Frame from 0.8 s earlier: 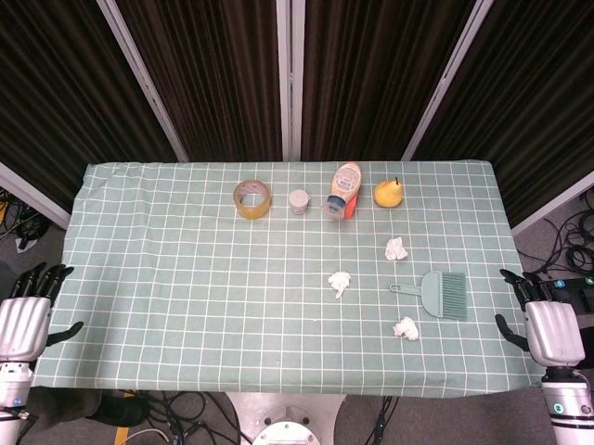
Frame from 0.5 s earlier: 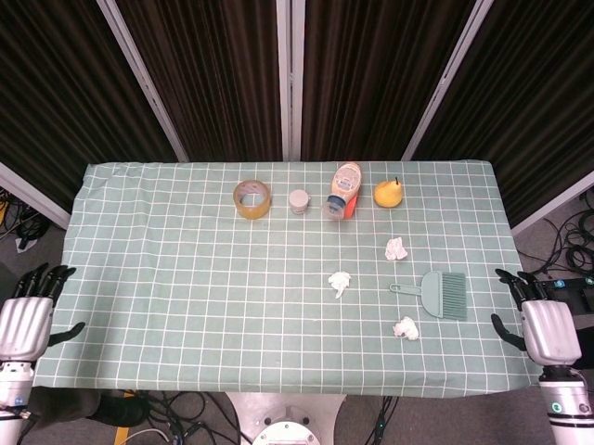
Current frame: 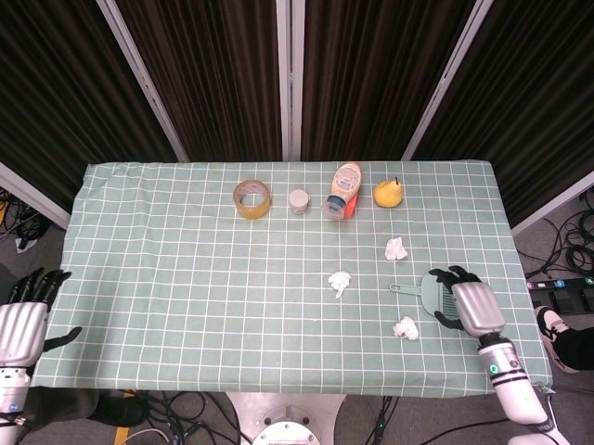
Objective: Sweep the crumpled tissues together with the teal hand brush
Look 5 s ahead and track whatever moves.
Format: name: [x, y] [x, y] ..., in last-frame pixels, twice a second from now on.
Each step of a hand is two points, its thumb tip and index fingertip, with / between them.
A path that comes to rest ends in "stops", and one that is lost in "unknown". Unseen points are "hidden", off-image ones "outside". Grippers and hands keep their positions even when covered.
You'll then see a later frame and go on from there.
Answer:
teal hand brush: [435, 295] [435, 295] [435, 295] [438, 293] [443, 278] [415, 250] [365, 262] [364, 273] [390, 288] [414, 310] [378, 300]
crumpled white tissue: [395, 248] [395, 248] [395, 248] [395, 248] [395, 248] [395, 250] [357, 272] [339, 281] [330, 285] stops
crumpled white tissue: [340, 283] [340, 283] [340, 283] [340, 283] [340, 283] [340, 283] [336, 284] [323, 291] [312, 297] stops
crumpled white tissue: [406, 328] [406, 328] [406, 328] [406, 328] [406, 328] [406, 328] [406, 328] [406, 328] [406, 328] [405, 329] [375, 313]
right robot hand: [436, 313]/[430, 272] [416, 303]/[409, 276] [404, 298]/[397, 279] [407, 296]/[400, 279] [412, 281]/[407, 265] [393, 247]/[388, 232] [348, 255]/[342, 242] [349, 269]/[343, 255] [377, 286]/[372, 271] [398, 305]/[396, 291] [360, 295]/[358, 281]

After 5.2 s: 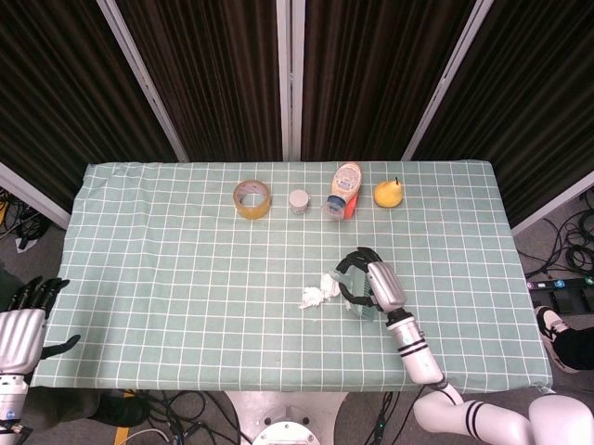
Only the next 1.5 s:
teal hand brush: [357, 289] [344, 274] [387, 272] [430, 283]
crumpled white tissue: [330, 285] [319, 281] stops
crumpled white tissue: [355, 302] [326, 292] stops
right robot hand: [340, 285]/[337, 271] [327, 271]/[324, 258] [366, 274]/[362, 260] [402, 289]/[395, 275]

